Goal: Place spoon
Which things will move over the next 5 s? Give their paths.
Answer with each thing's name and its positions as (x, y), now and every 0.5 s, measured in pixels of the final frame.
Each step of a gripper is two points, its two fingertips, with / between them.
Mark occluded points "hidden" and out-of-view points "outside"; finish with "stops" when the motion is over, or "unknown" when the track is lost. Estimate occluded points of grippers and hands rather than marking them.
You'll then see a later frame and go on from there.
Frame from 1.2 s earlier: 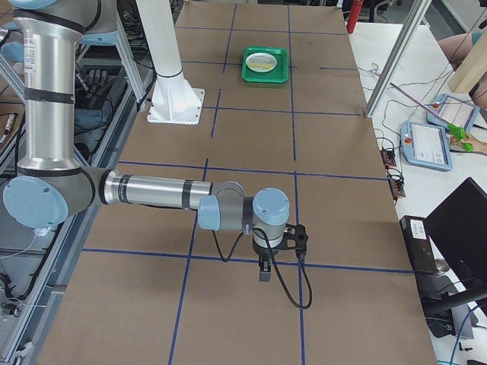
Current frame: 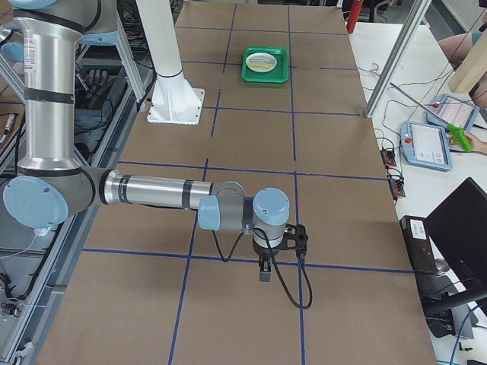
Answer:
right gripper: outside outside (277, 41)/(277, 39) (271, 51)/(271, 48) (265, 61)/(265, 58) (262, 67)/(262, 65) stops

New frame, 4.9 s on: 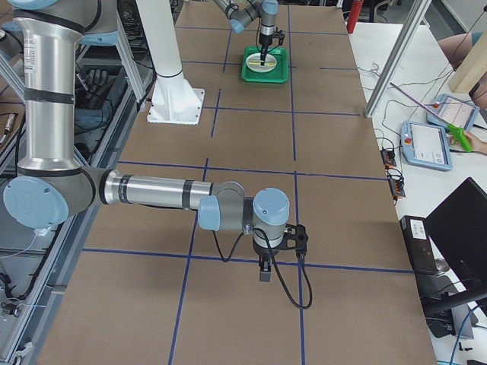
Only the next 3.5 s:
yellow spoon: (263, 66) (265, 70) (267, 73) stops
right gripper: (263, 65)/(263, 65) (266, 68)/(266, 67) (269, 71)/(269, 69) (273, 71)/(273, 69) (278, 46)/(278, 43) (283, 20)/(283, 18) (286, 7)/(286, 5) outside

